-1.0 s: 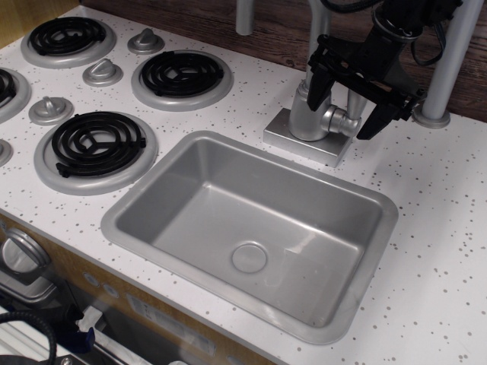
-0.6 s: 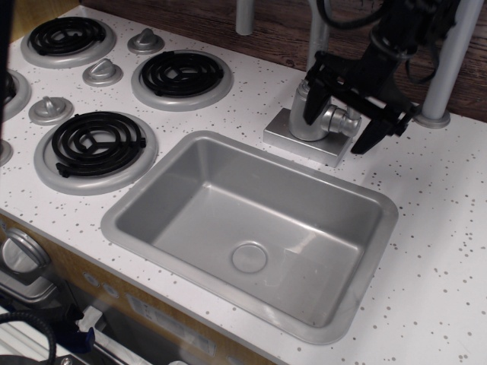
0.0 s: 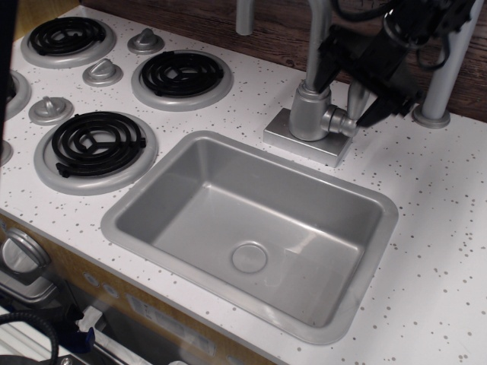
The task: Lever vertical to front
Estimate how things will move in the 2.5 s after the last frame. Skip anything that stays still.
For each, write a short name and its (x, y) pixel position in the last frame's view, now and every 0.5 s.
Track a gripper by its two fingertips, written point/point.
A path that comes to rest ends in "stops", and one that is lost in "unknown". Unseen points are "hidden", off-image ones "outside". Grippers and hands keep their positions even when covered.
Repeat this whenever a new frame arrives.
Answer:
silver faucet lever: (355, 105) (355, 105) (355, 106) (346, 121) (341, 138) (340, 140)
black robot gripper: (317, 91)/(360, 125) (334, 77)/(371, 110) (341, 88)/(365, 106) (328, 116)/(351, 132) (318, 146)/(342, 160) (295, 147)/(338, 171)

